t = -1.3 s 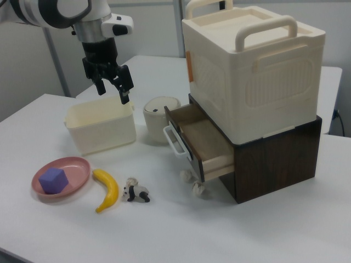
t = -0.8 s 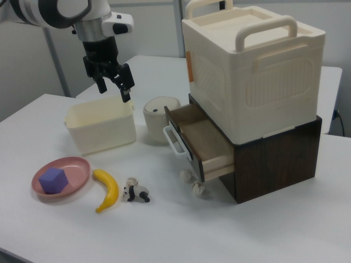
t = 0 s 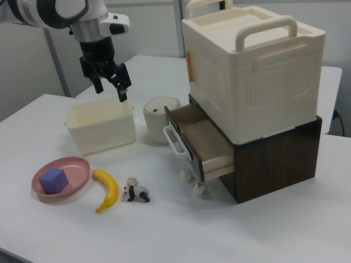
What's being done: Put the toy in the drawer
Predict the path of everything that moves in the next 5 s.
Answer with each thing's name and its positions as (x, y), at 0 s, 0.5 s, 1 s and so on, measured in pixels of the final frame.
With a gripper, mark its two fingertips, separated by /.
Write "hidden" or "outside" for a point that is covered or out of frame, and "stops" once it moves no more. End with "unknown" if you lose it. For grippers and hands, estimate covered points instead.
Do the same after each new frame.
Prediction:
panda toy: (136, 193) (136, 193) (136, 193) (136, 193) (136, 193) (137, 195) (139, 184) (149, 150) (170, 104) (183, 107) (195, 119)
gripper: (124, 101)/(103, 93) (127, 115)/(107, 107) (130, 147)/(121, 133) (134, 174)/(134, 158) (137, 199)/(138, 184) (140, 206)/(141, 195) (141, 199)/(142, 193) (145, 152)/(146, 145) (171, 107)/(173, 97) (204, 112)/(206, 101) (204, 122)/(209, 97)

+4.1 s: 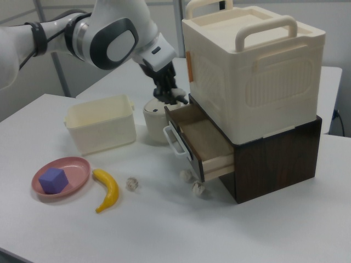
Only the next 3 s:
panda toy: (173, 96) (185, 109) (197, 122) (203, 129) stops
gripper: (175, 104)/(177, 94) (205, 115)/(208, 100) (204, 122)/(209, 97) (172, 120)/(173, 99) (128, 115)/(119, 101) (127, 100)/(111, 90) (129, 101)/(110, 93)

